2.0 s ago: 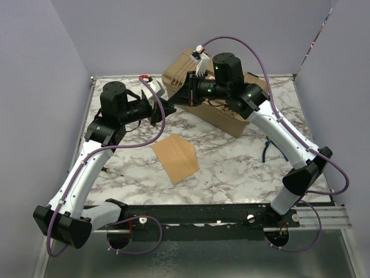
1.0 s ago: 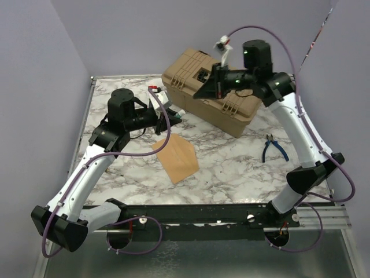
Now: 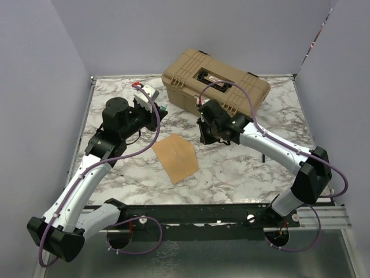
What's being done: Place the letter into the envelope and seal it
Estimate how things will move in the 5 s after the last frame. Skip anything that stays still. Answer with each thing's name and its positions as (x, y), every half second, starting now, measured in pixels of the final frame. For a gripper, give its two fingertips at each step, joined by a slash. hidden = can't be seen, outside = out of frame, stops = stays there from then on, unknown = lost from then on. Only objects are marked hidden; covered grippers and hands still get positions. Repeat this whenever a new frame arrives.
green and white glue stick: (162, 110) (159, 114) (158, 114) (158, 114) (159, 112) (163, 104) (164, 99) (165, 99) (168, 101) (172, 103) (175, 104)
robot's left gripper: (165, 110)/(167, 111) (162, 114)/(164, 115) (161, 114)/(163, 115) (160, 114)/(163, 114) (160, 114)/(163, 114) (167, 103)/(168, 103) (168, 97)/(169, 97) (168, 97)/(169, 97) (170, 97)/(176, 98) (179, 100)/(180, 101) (180, 102)/(180, 103)
robot's right gripper: (204, 140)/(207, 139) (219, 152)/(221, 152) (218, 154)/(221, 153) (217, 156)/(222, 155) (212, 148)/(223, 147) (185, 119)/(194, 114) (168, 107)/(171, 105) (164, 112)/(166, 111) (168, 112)/(168, 112) (174, 116)/(174, 115) (178, 117)/(178, 116)

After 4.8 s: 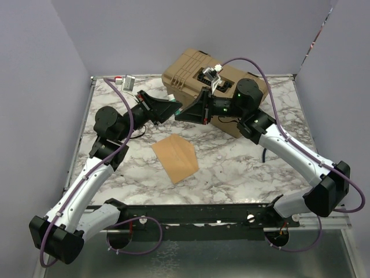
green and white glue stick: (175, 104) (175, 104) (171, 98) (173, 96) (176, 93) (165, 82) (162, 80) (166, 83) (166, 84) (165, 84) (161, 87)
robot's left gripper: (179, 101)/(181, 102) (179, 101)/(180, 101) (174, 95)/(175, 94) (174, 93)/(174, 92) (178, 91)/(178, 91) (167, 77)/(167, 78) (164, 75)/(164, 75) (167, 78)/(167, 78) (167, 80)/(167, 80) stops
robot's right gripper: (177, 116)/(177, 116) (177, 116)/(179, 111) (172, 106)/(178, 102) (172, 106)/(173, 105) (181, 101)/(180, 102) (198, 84)/(189, 84) (185, 94)/(192, 75) (171, 98)/(177, 82) (171, 91)/(175, 81) (171, 92)/(175, 81) (172, 90)/(172, 88)

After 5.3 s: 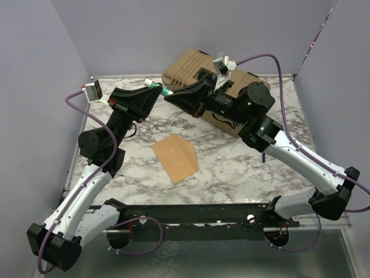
green and white glue stick: (158, 88) (159, 92) (156, 91) (159, 90) (160, 88) (159, 86) (159, 86) (154, 90) (150, 91) (152, 87) (154, 85)
robot's left gripper: (160, 83)/(160, 84) (162, 89)/(163, 91) (158, 87)/(158, 88) (164, 85)/(163, 86) (162, 83)/(162, 84) (161, 82)/(161, 83) (161, 82)/(161, 83) (154, 86)/(154, 87) (151, 87)/(151, 88) (154, 83)/(153, 83) (156, 81)/(155, 81)
robot's right gripper: (167, 94)/(167, 93) (170, 97)/(169, 97) (180, 95)/(172, 94) (176, 104)/(186, 80) (172, 97)/(178, 82) (169, 97)/(173, 85) (169, 94)/(170, 88) (166, 94)/(167, 91) (170, 99)/(174, 84) (167, 99)/(177, 72) (157, 96)/(164, 75)

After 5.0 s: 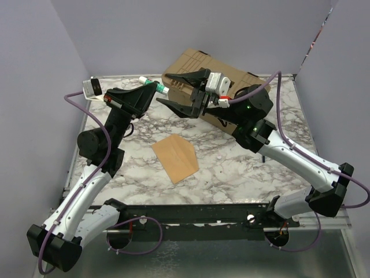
green and white glue stick: (154, 85) (153, 84) (157, 83) (178, 84) (187, 90) (188, 96) (188, 99) (187, 98) (186, 95) (184, 93) (184, 92)
robot's left gripper: (156, 81)/(155, 81) (156, 80)/(156, 81) (158, 81)/(155, 81) (169, 84)/(167, 80) (181, 93)/(175, 87) (183, 96)/(177, 89) (182, 96)/(181, 93) (182, 95)/(181, 94) (178, 89)/(178, 88) stops
robot's right gripper: (157, 97)/(165, 75) (155, 91)/(159, 81) (157, 87)/(159, 82) (181, 88)/(183, 83) (190, 94)/(192, 90) (192, 99)/(193, 94) (191, 101)/(192, 97) (189, 105)/(192, 86) (182, 105)/(183, 85) (180, 101)/(181, 81) (178, 95)/(179, 84)

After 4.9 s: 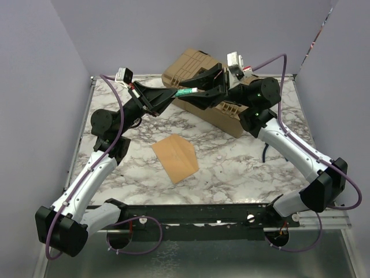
green and white glue stick: (184, 92) (184, 92) (184, 92) (182, 90) (184, 85) (192, 85) hidden hidden hidden hidden hidden
robot's left gripper: (177, 89)/(176, 89) (176, 89)/(176, 88) (176, 89)/(176, 88) (176, 88)/(175, 88) (178, 96)/(169, 86) (161, 117)/(168, 112) (156, 141)/(161, 137) (164, 141)/(164, 141) (161, 146)/(161, 146) stops
robot's right gripper: (179, 95)/(179, 84) (175, 99)/(175, 86) (175, 97)/(175, 86) (174, 94)/(174, 88) (176, 84)/(177, 79) (186, 96)/(190, 94) (172, 152)/(175, 150) (172, 154)/(176, 153) (172, 153)/(175, 151) (173, 154)/(176, 152) (176, 159)/(179, 158)

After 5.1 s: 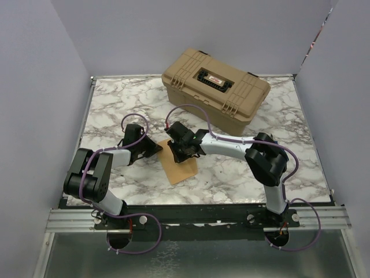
robot's right gripper: (177, 161)/(179, 159) (176, 159)/(179, 157) (175, 156)/(178, 154) (177, 159)/(180, 158) (174, 154)/(178, 153) (177, 162)/(180, 160) (175, 152)/(178, 151) (177, 162)/(180, 160) (174, 157)/(177, 155) (177, 161)/(180, 159) (174, 156)/(177, 154)

